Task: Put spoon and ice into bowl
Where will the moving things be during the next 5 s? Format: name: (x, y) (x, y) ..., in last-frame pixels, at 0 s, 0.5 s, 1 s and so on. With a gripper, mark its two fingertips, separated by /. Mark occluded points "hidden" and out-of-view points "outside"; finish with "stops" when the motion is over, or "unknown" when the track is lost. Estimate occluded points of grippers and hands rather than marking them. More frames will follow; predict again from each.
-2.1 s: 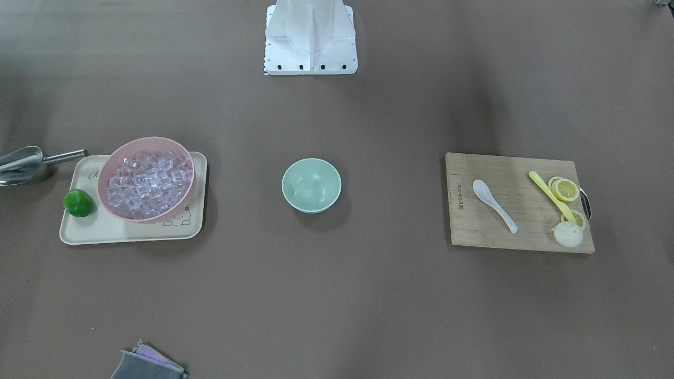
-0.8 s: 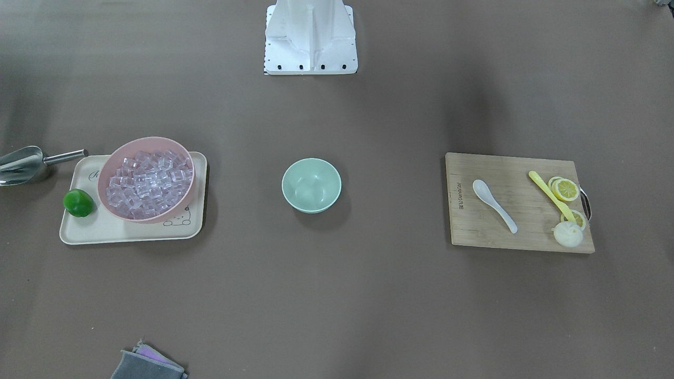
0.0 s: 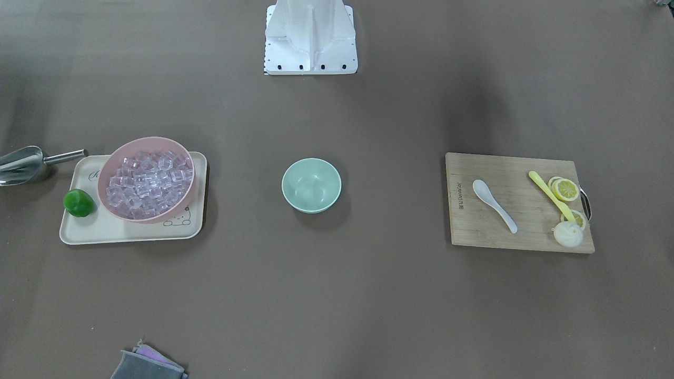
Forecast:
clear ice cube: (152, 181) (152, 181) (152, 181) (152, 181) (152, 181) (152, 181) (152, 181) (148, 179) (177, 173) (251, 166) (295, 172)
robot's left gripper: outside outside outside outside outside outside outside outside outside (655, 190)/(617, 190) (572, 210)/(536, 213)
robot's right gripper: outside outside outside (26, 153)/outside (116, 159)/(73, 176) (165, 166)/(127, 180) (160, 177)/(144, 183) (158, 179)/(147, 184) (163, 167)/(152, 172) (260, 157)/(249, 161) (310, 167)/(299, 170)

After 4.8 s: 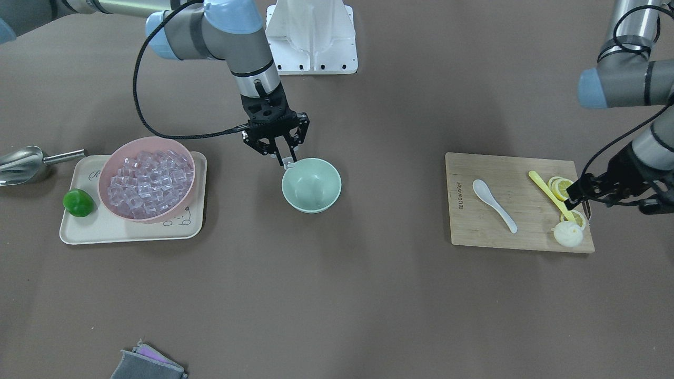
white ceramic spoon: (494, 204) (494, 204) (492, 204) (487, 204) (478, 204) (425, 200) (372, 197) (320, 195) stops
clear ice cube: (288, 162) (303, 183) (314, 197) (316, 197) (317, 197) (313, 197) (309, 198) stops
robot's left gripper: (606, 204)/(569, 206) (554, 212)/(519, 217) (529, 212)/(496, 218) (501, 213)/(487, 216) (480, 211)/(478, 212) (394, 200)/(391, 200) (333, 181)/(325, 182) (439, 193)/(405, 195) (609, 188)/(564, 185) outside/(650, 150) outside/(658, 143)
robot's right gripper: (294, 162)/(283, 166) (317, 168)/(305, 172) (313, 162)/(275, 172) (271, 160)/(229, 171) (218, 158)/(172, 169) (115, 151)/(63, 164) (52, 152)/outside (16, 158)/outside outside outside outside

